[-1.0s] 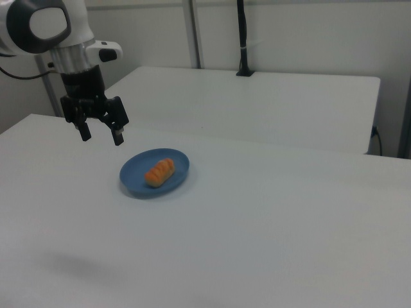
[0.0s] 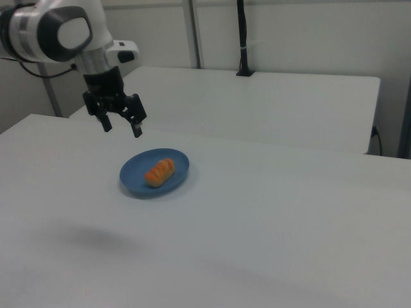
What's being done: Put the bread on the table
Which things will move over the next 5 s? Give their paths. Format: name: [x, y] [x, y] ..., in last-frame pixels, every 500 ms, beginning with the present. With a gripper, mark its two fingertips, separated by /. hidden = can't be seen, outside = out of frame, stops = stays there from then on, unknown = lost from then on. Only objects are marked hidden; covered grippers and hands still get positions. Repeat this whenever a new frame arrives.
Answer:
golden bread roll: [159, 173] [159, 173] [159, 173] [159, 173] [159, 173] [158, 167] [155, 158] [153, 163] [151, 194] [149, 225] [158, 249]
black robot gripper: [108, 130]/[138, 136] [123, 138]/[149, 145] [137, 146]/[158, 154] [145, 156]/[162, 162] [153, 165]/[166, 171] [154, 163]/[165, 168] [150, 154]/[161, 159] [147, 159]/[158, 163] [144, 190]/[157, 195] [142, 221]/[156, 227] [150, 244]/[167, 250]

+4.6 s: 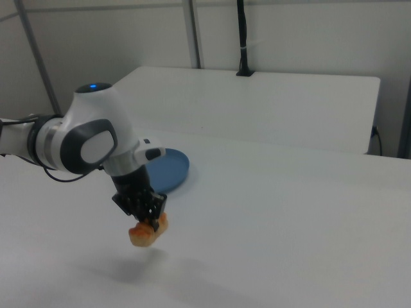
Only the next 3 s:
golden bread roll: [148, 229] [159, 251] [169, 272] stops
black robot gripper: [141, 225]/[155, 230] [151, 247]/[168, 253] [159, 265]/[181, 271] [154, 234]/[184, 240] [142, 200]/[178, 205] [116, 159]/[150, 164] [92, 120]/[124, 124]

